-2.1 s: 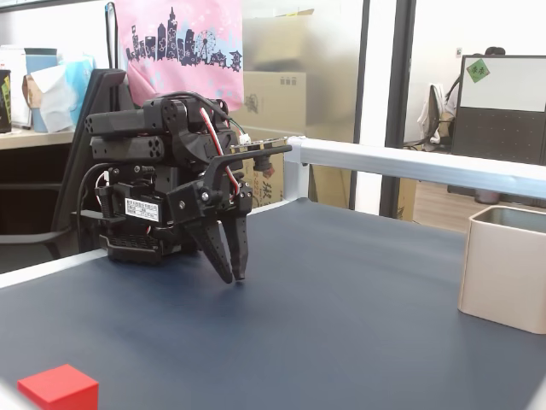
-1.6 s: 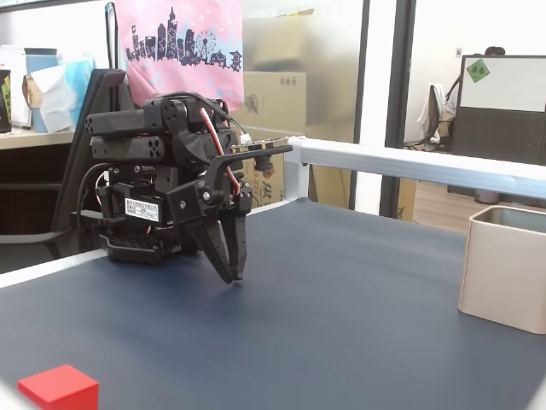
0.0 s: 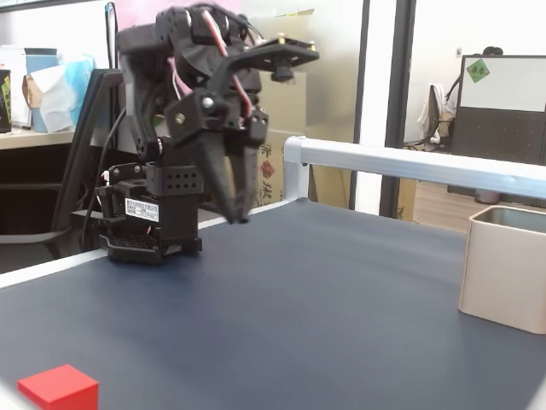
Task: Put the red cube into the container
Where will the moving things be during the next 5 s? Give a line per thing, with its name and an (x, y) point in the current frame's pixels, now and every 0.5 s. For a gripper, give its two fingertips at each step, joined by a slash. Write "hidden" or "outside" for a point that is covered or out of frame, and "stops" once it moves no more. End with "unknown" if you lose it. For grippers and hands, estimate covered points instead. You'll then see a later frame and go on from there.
red cube: (59, 400) (59, 400) (59, 400) (59, 400) (59, 400) (59, 400) (55, 400) (65, 399) (192, 337) (399, 215) (503, 154)
black robot gripper: (232, 222)/(243, 221) (139, 229)/(154, 228) (42, 268)/(143, 269) (26, 309)/(142, 308) (10, 350)/(141, 348) (0, 376)/(141, 375) (3, 388)/(118, 389) (25, 403)/(99, 404) (163, 342)/(220, 335) (387, 216)/(414, 204) (501, 156)/(509, 147)

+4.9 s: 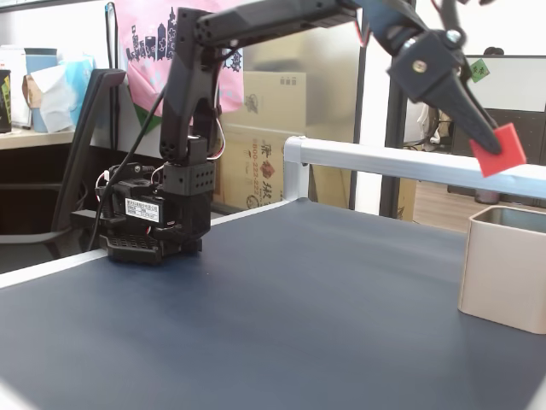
red cube: (498, 150) (520, 170) (525, 189) (525, 189) hidden hidden hidden hidden hidden hidden hidden
black robot gripper: (497, 152)/(505, 143) (520, 173)/(525, 163) (526, 193)/(529, 180) (526, 193)/(529, 180) (525, 193)/(524, 169) (528, 186)/(523, 165) (530, 184)/(528, 171) (433, 152)/(439, 148) (301, 234)/(312, 230) (259, 272)/(269, 268) (232, 282)/(242, 278)

